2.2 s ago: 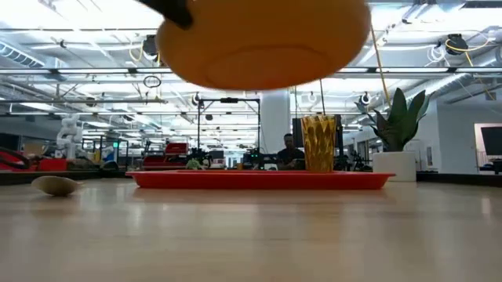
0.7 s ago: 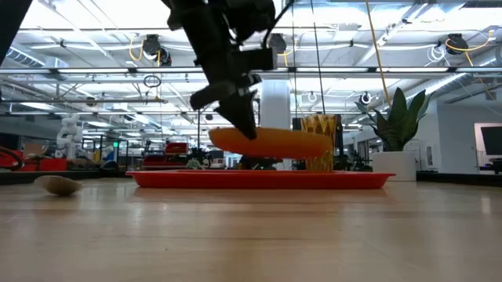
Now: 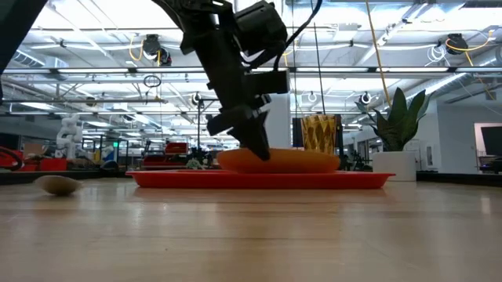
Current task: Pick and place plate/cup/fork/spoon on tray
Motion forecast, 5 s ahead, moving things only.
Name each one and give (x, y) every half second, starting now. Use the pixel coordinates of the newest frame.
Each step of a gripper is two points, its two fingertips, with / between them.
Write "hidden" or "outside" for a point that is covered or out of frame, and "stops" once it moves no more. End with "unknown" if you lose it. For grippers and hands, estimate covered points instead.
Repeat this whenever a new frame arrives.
orange plate: (278, 161) (280, 170) stops
robot's left gripper: (268, 156)/(268, 157) (272, 152)/(272, 155) (271, 123)/(272, 125) (281, 76)/(281, 71) (270, 85)/(273, 77) (270, 76)/(273, 65) (277, 45)/(278, 27) (285, 22)/(285, 4) stops
robot's right gripper: outside outside outside outside outside/(374, 9) outside outside outside outside outside outside

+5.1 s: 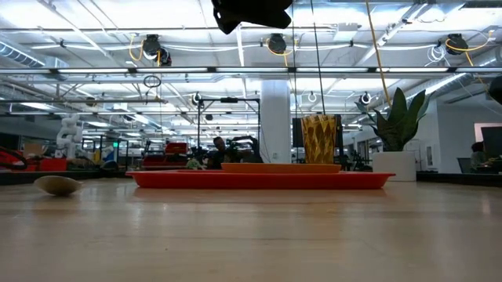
fork with red handle: hidden hidden hidden hidden (401, 70) (371, 54) (356, 45) (351, 42) (347, 44) (344, 45) (343, 46)
robot's left gripper: (284, 23)/(284, 7) (285, 23)/(283, 7) (285, 23)/(283, 8) (284, 23)/(284, 6) (285, 32)/(288, 17) (298, 44)/(315, 22) (311, 58)/(337, 37) (343, 42)/(375, 15) (345, 54)/(371, 35) (351, 56)/(357, 52) (343, 67)/(346, 65)
robot's right gripper: outside outside outside outside/(499, 145) (390, 64)/(390, 66) (358, 38)/(359, 40) (349, 41)/(350, 43) (340, 21)/(341, 25) (340, 19)/(340, 23) (339, 17)/(339, 21) (342, 8)/(340, 21)

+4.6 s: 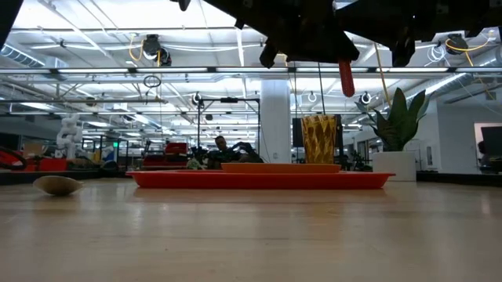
fork with red handle: (343, 45) (343, 46) (343, 46) (344, 46) (358, 52) (356, 60) (349, 62) (345, 63) (343, 64) (356, 49) (372, 30)
robot's left gripper: (350, 57)/(354, 54) (343, 68)/(347, 66) (355, 56)/(358, 54) (352, 62)/(357, 57) (331, 49)/(346, 31) (328, 35)/(347, 22) (329, 47)/(347, 36) (333, 51)/(352, 40) (342, 51)/(353, 44) (347, 48)/(348, 47) outside
robot's right gripper: (339, 19)/(339, 23) (342, 9)/(340, 24) (340, 28)/(337, 44) (334, 33)/(334, 35) (358, 40)/(359, 41) (350, 68)/(352, 69) (343, 71)/(345, 71) (342, 73)/(343, 73) (337, 74)/(339, 74) (338, 71)/(340, 71) (350, 32)/(343, 43)

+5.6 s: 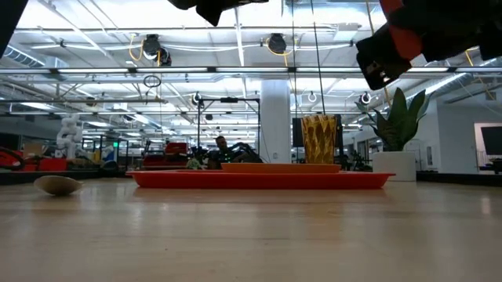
fork with red handle: (392, 8) (396, 7) (399, 5) (384, 6) (373, 6) (369, 4) (365, 2) (361, 2) (360, 2) (402, 2) hidden
robot's right gripper: (384, 28)/(361, 50) (399, 13)/(366, 43) (396, 17)/(384, 27) (373, 18)/(364, 26) (375, 25)/(369, 31) (371, 33)/(367, 37) (367, 19)/(364, 23) (367, 7)/(366, 10) (361, 14)/(361, 14) outside outside

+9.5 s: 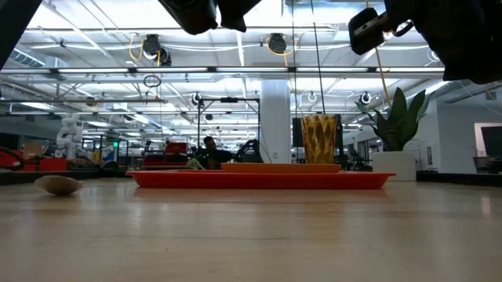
fork with red handle: hidden hidden (395, 2) (363, 3) (314, 41) (255, 82) (203, 120) (196, 158) (203, 160) (207, 161) (209, 161)
robot's left gripper: outside outside outside outside (332, 24)/(333, 22) (258, 92)/(260, 92) (198, 124)/(201, 124) (201, 158)/(204, 158) (207, 160)/(210, 160) (214, 157)/(217, 157) (211, 160)/(215, 160)
robot's right gripper: outside outside outside (380, 22)/(363, 45) (367, 58)/(358, 74) (362, 64)/(356, 77) (361, 42)/(353, 55) (361, 36)/(354, 50) (366, 26)/(356, 41) (373, 14)/(359, 32) (381, 6)/(365, 27)

